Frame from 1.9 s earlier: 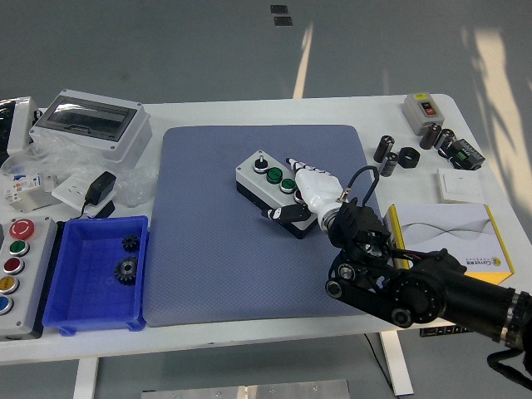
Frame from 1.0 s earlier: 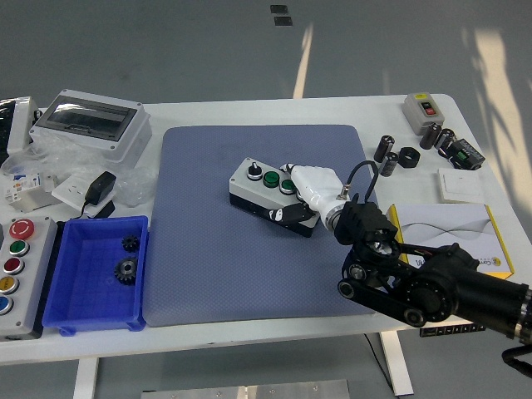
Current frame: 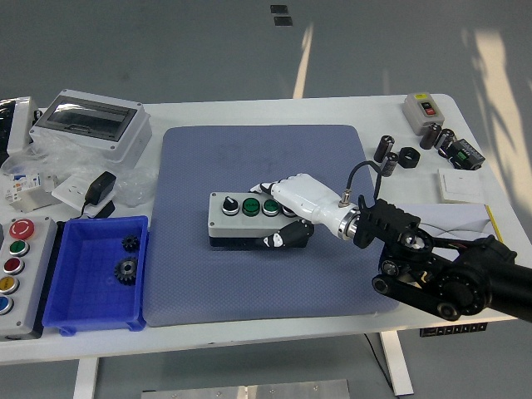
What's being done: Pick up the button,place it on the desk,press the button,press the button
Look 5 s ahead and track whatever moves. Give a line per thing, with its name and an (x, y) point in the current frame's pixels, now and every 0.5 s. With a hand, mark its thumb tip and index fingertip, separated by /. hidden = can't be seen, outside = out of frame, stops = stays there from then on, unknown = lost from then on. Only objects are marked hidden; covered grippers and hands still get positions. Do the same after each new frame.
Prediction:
grey four-button control box: (258, 219) (269, 222) stops
white and black robot hand: (258, 242)/(251, 191) (265, 243)/(262, 195) (268, 241)/(258, 190) (269, 239)/(254, 187) (272, 237)/(254, 185) (303, 204)/(285, 144) (316, 216)/(300, 163) (312, 205)/(298, 190) (306, 212)/(293, 206) (299, 214)/(286, 207) (292, 204)/(278, 196)

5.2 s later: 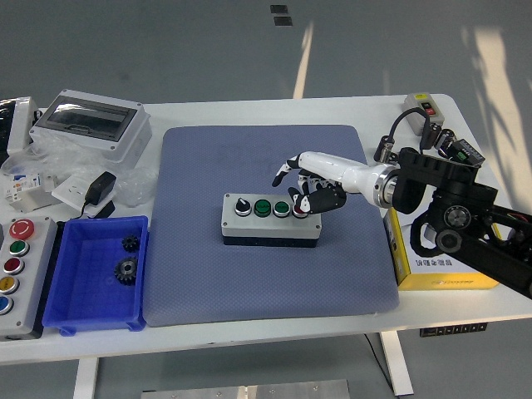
white and black robot hand: (290, 191)/(274, 185) (327, 121)/(313, 103) (362, 127)/(365, 106) (368, 129)/(365, 110) (379, 125)/(371, 105) (389, 117)/(382, 98) (411, 105)/(405, 88) (397, 101)/(393, 84) (389, 99)/(394, 81) (397, 98)/(402, 81) (399, 97)/(404, 80)

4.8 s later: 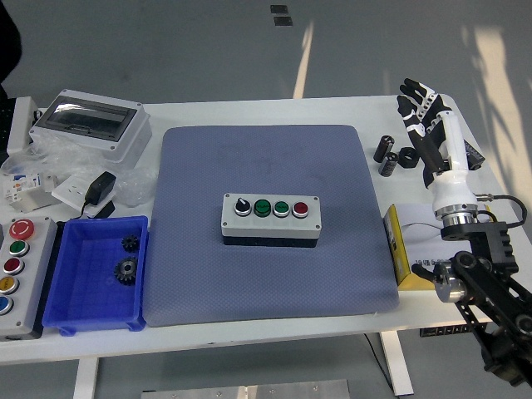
grey four-button control box: (271, 219) (271, 219) (278, 217) (286, 214) (286, 211) (285, 197) (285, 190) (285, 190) (285, 190) (284, 191) (283, 194)
white desk: (245, 218) (245, 218) (245, 218) (245, 218) (245, 215) (245, 202) (245, 195) stops
white and black robot hand: (400, 97)/(405, 81) (397, 95)/(403, 79) (396, 93)/(402, 77) (375, 100)/(385, 81) (347, 116)/(368, 89) (343, 126)/(381, 83) (299, 150)/(332, 93) (268, 195)/(284, 137) (267, 204)/(283, 148) (266, 209)/(282, 157) (265, 208)/(282, 163)
human hand on the left: outside (173, 75)/(177, 92) (223, 127)/(217, 156) (224, 150)/(217, 175) (150, 107)/(160, 106) (155, 99)/(166, 97) (160, 60)/(163, 65) (116, 4)/(113, 9) outside outside outside
human hand on the right: outside outside outside outside (350, 106)/(341, 100) (347, 95)/(338, 91) (330, 78)/(328, 79) (216, 50)/(224, 53) outside outside outside

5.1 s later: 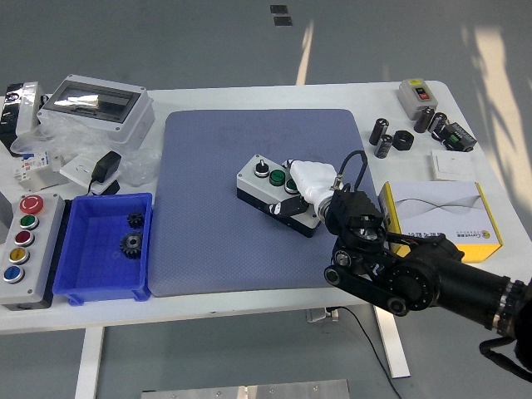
grey four-button control box: (283, 195) (272, 201) (249, 222) (262, 221) (265, 221) (268, 219) stops
white and black robot hand: (264, 208)/(283, 165) (256, 216)/(268, 169) (240, 243)/(236, 189) (254, 243)/(247, 192) (257, 242)/(251, 191) (262, 239)/(250, 191) (263, 237)/(247, 191) (264, 235)/(247, 186) (266, 235)/(248, 185) (267, 235)/(249, 184) (279, 226)/(263, 172)

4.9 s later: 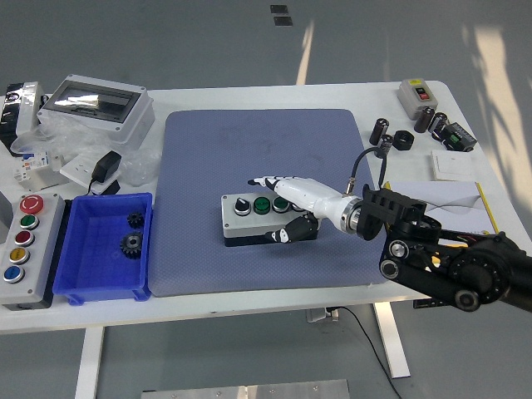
white and black robot hand: (266, 235)/(249, 182) (316, 201)/(303, 145) (313, 222)/(297, 180) (317, 200)/(303, 187) (316, 207)/(302, 195) (314, 212)/(302, 199) (308, 186)/(293, 177) (368, 152)/(362, 125) (419, 151)/(412, 127) (448, 127)/(430, 121) (449, 126)/(430, 121)

